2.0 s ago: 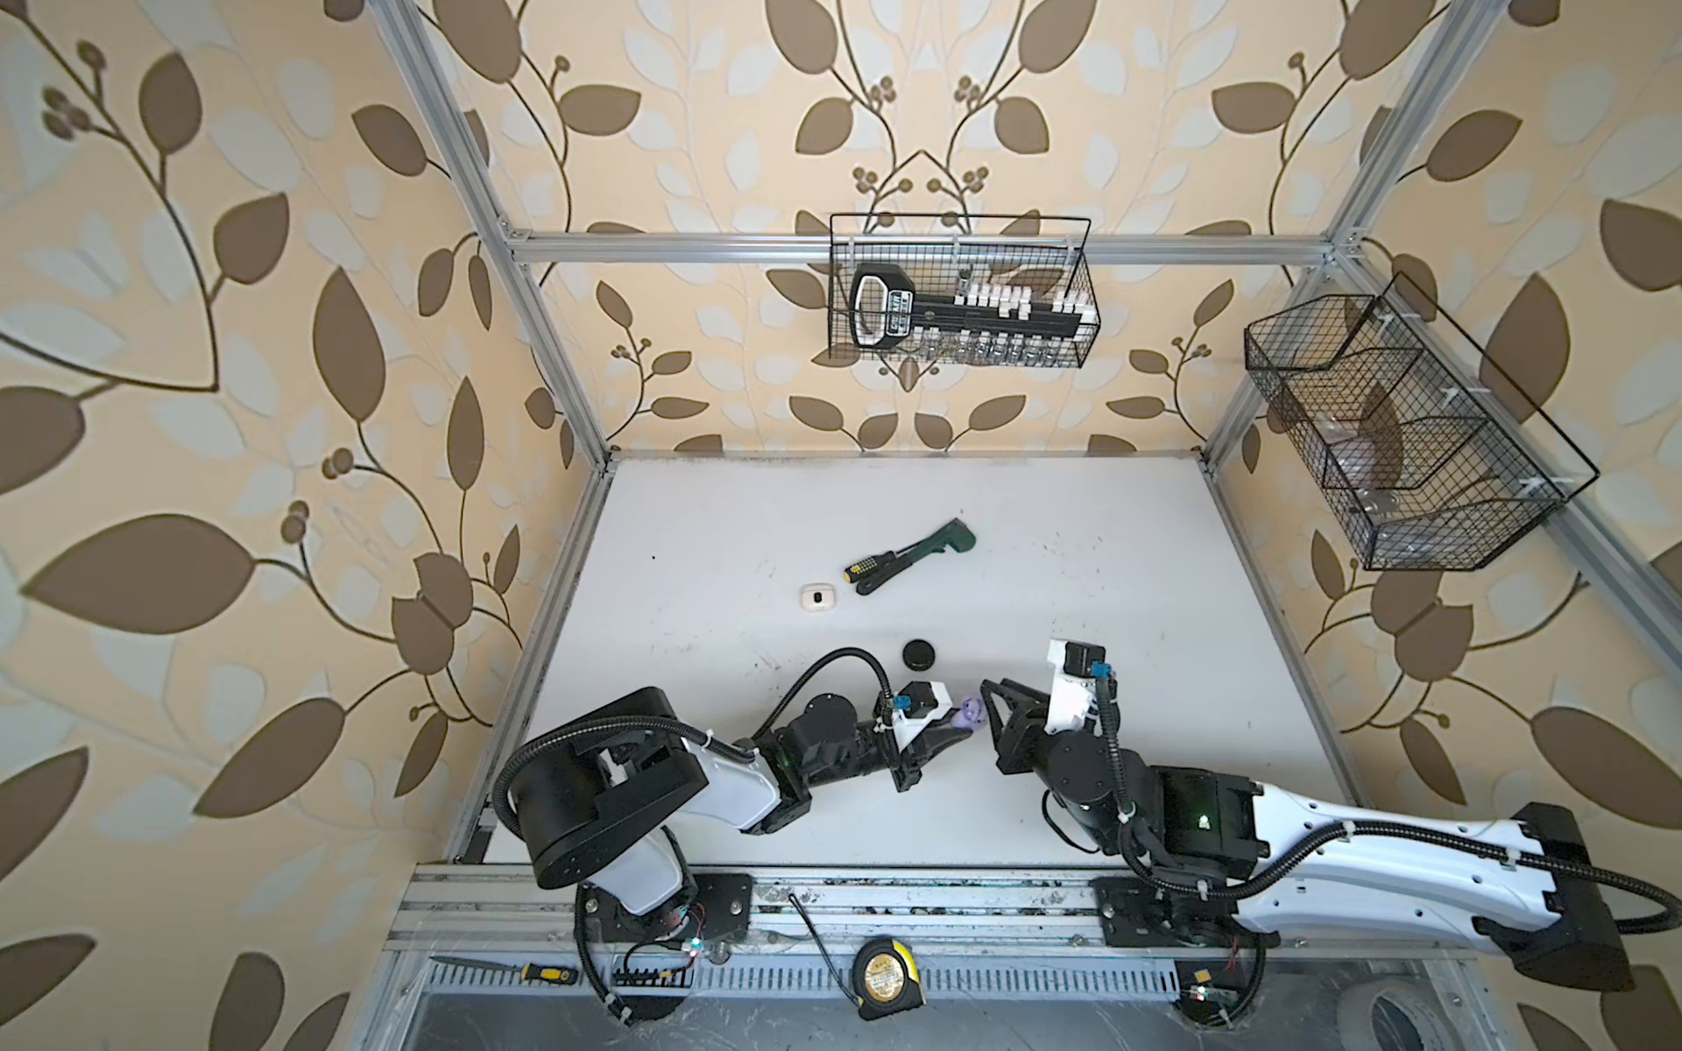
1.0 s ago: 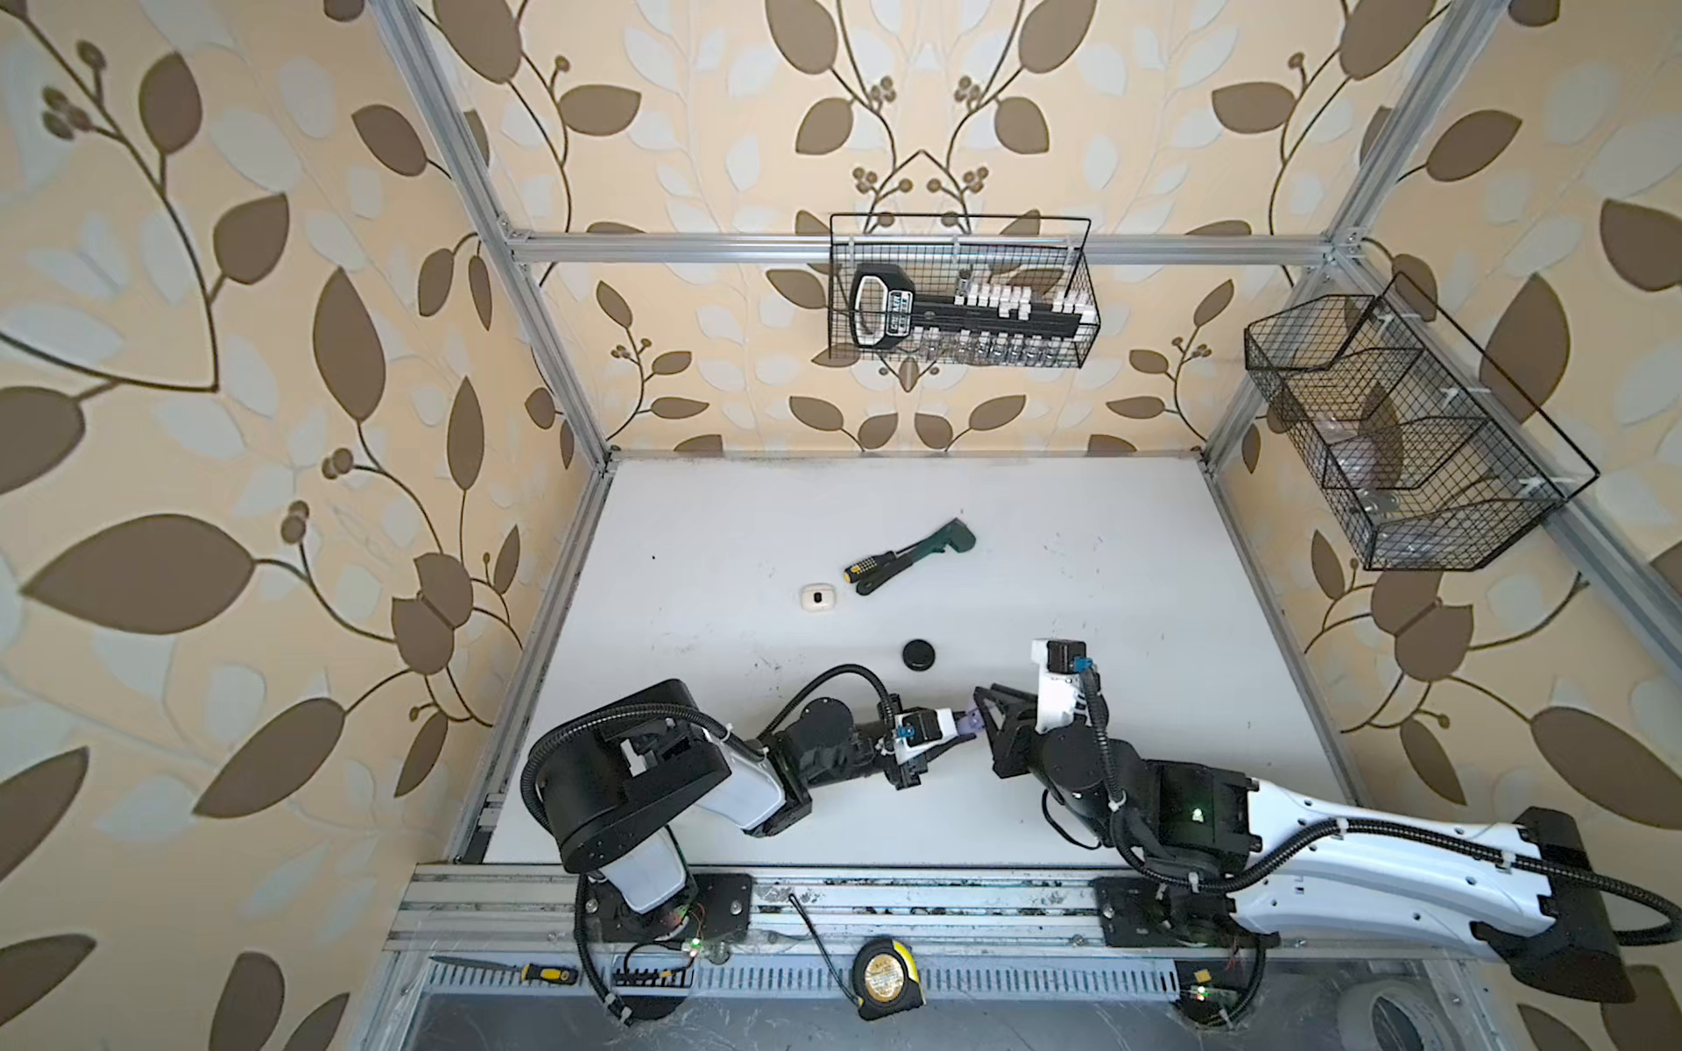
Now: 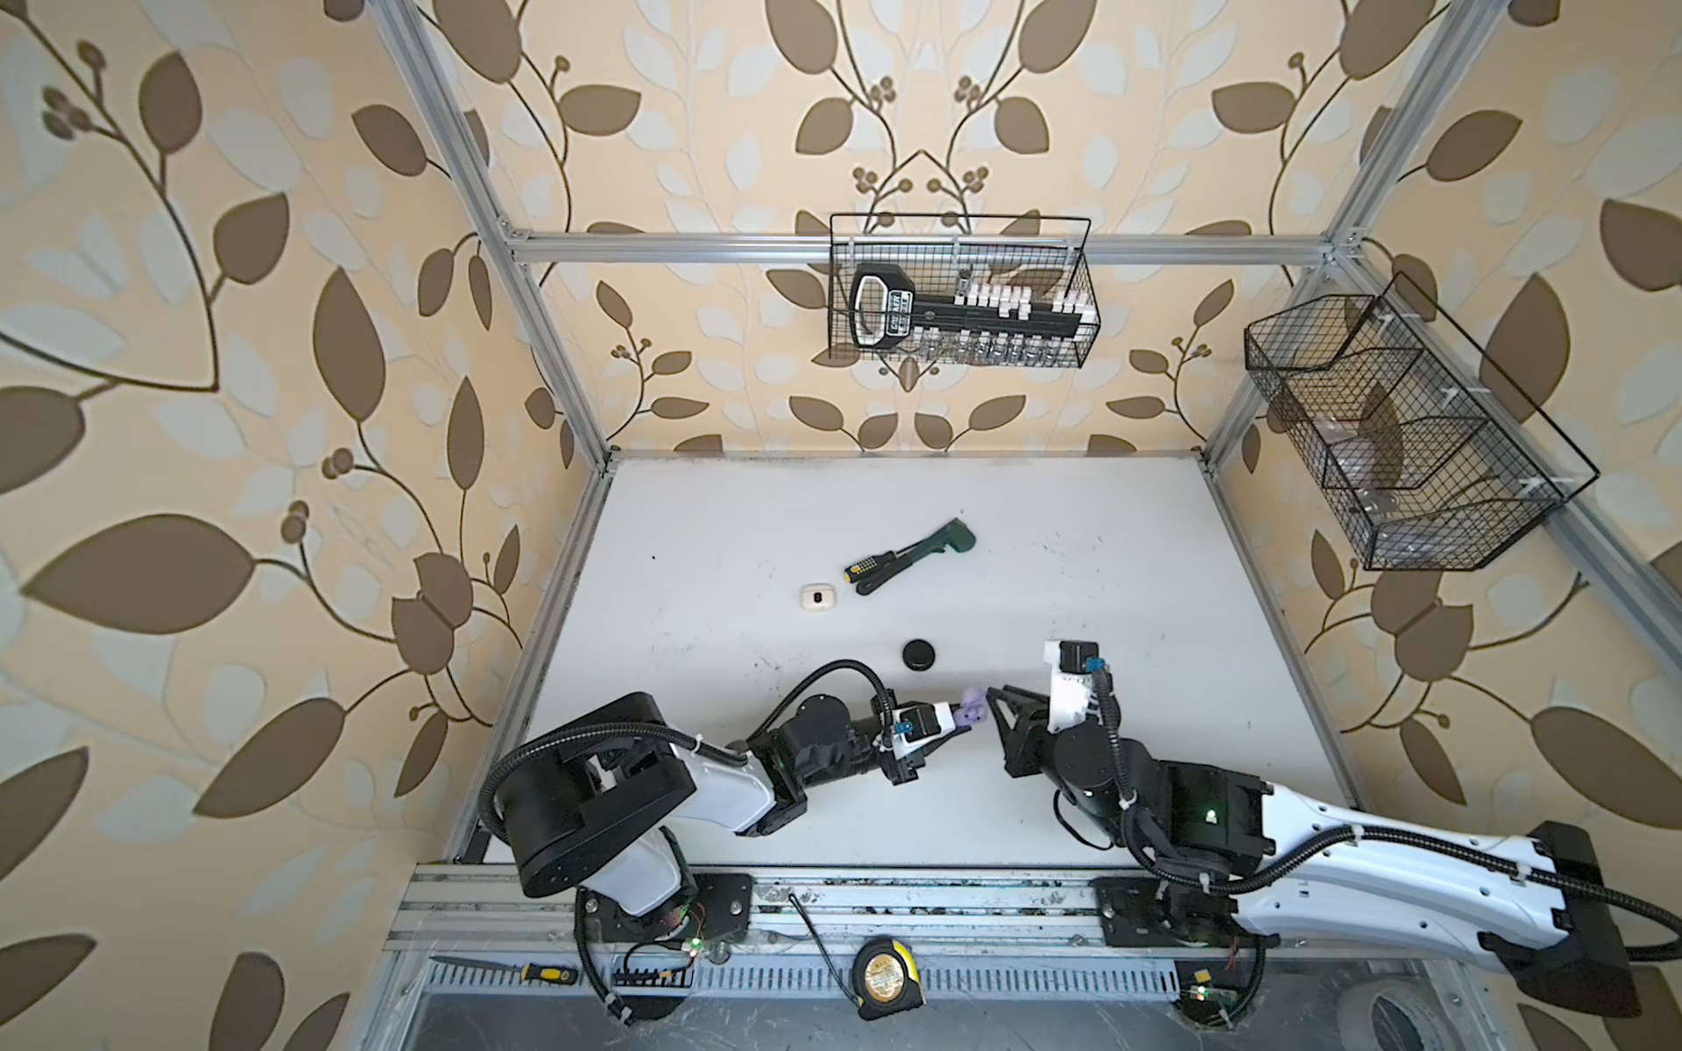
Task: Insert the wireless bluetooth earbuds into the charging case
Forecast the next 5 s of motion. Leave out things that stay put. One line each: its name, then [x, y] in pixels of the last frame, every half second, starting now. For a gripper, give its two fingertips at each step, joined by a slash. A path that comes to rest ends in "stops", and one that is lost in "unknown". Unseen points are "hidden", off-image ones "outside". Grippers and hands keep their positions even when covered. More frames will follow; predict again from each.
purple earbud charging case: [970, 707] [972, 717] [970, 744] [974, 742] [977, 741] [969, 741] [955, 701] [964, 676] hidden hidden [988, 702]
robot's left gripper: [963, 712]/[968, 726] [965, 720]/[968, 735] [963, 746]/[965, 761] [965, 745]/[967, 761] [968, 743]/[969, 758] [963, 741]/[965, 756] [952, 704]/[960, 715] [964, 665]/[975, 667] [988, 711]/[1000, 711] [989, 712]/[1016, 711] [883, 647]/[952, 657]
robot's right gripper: [989, 693]/[1003, 692] [1034, 674]/[1049, 677] [988, 691]/[1001, 692] [959, 698]/[970, 697] [958, 703]/[967, 701] [972, 693]/[979, 690] [1017, 652]/[1033, 654] [1088, 547]/[1124, 554] [1133, 602]/[1182, 616] [1114, 599]/[1180, 610] [1100, 619]/[1166, 624]

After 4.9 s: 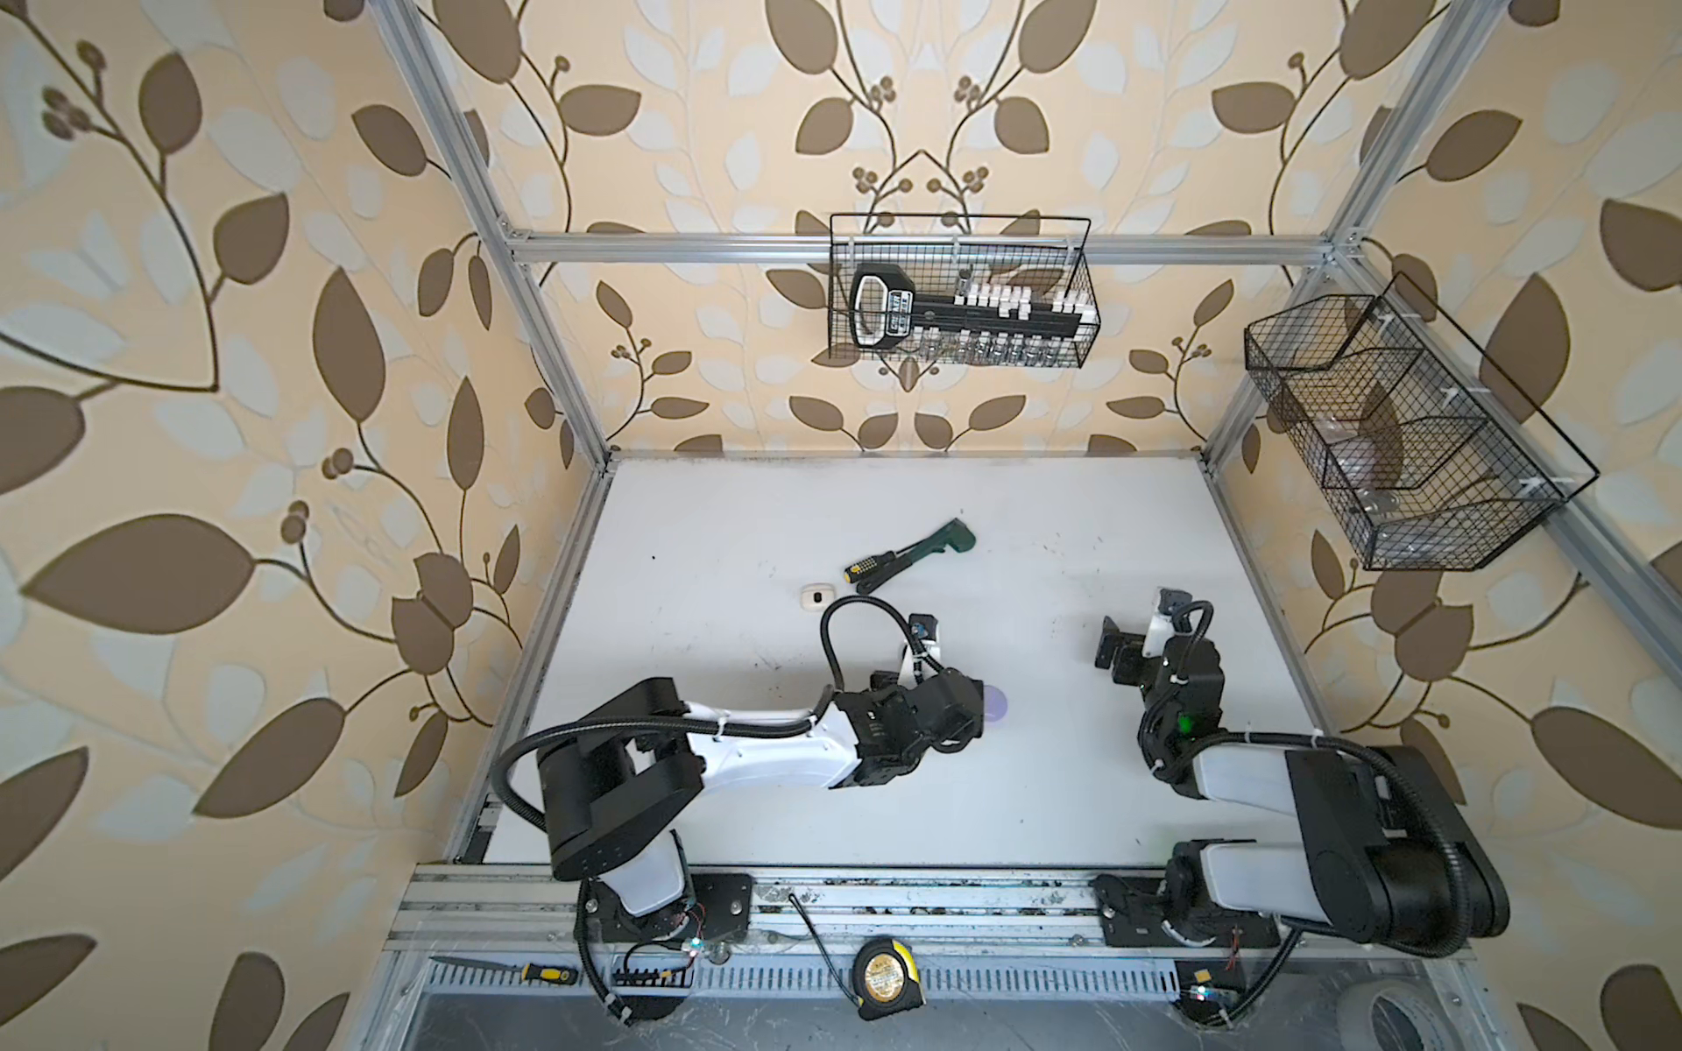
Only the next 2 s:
robot's left gripper: [906, 677]/[974, 685] [664, 593]/[730, 577] [646, 607]/[712, 597] [649, 622]/[712, 610] unknown

